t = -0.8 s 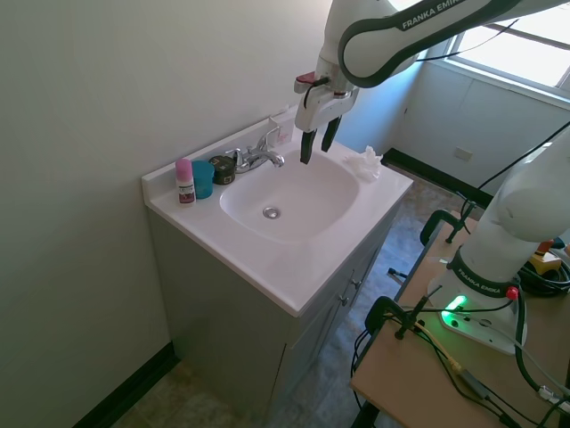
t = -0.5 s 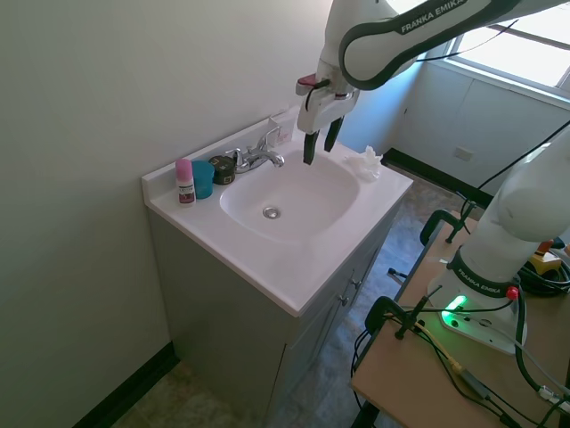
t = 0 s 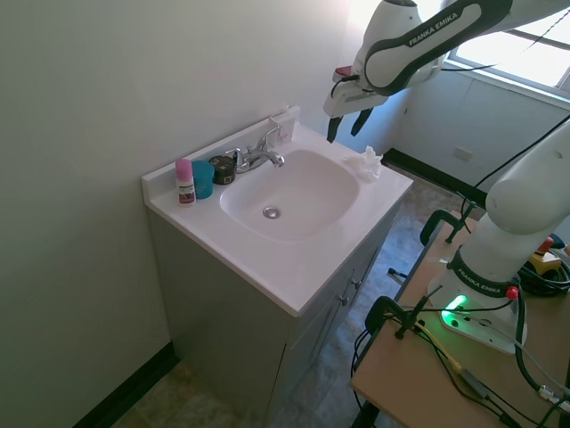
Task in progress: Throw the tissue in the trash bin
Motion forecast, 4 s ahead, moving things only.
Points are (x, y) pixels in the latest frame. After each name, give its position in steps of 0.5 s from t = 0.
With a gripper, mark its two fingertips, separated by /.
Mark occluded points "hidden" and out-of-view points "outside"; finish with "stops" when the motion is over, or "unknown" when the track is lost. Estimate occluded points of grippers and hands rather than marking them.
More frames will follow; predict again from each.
crumpled white tissue: (364, 164) (364, 164) (364, 164) (364, 164) (363, 164) (368, 152) (379, 117) (372, 142) (372, 140)
robot gripper: (330, 142)/(353, 136) (351, 153)/(374, 149) (352, 161)/(374, 155) (352, 167)/(373, 160) (354, 166)/(369, 160) (360, 157)/(365, 155) (373, 122)/(376, 120) (367, 147)/(370, 146) (366, 145)/(376, 142)

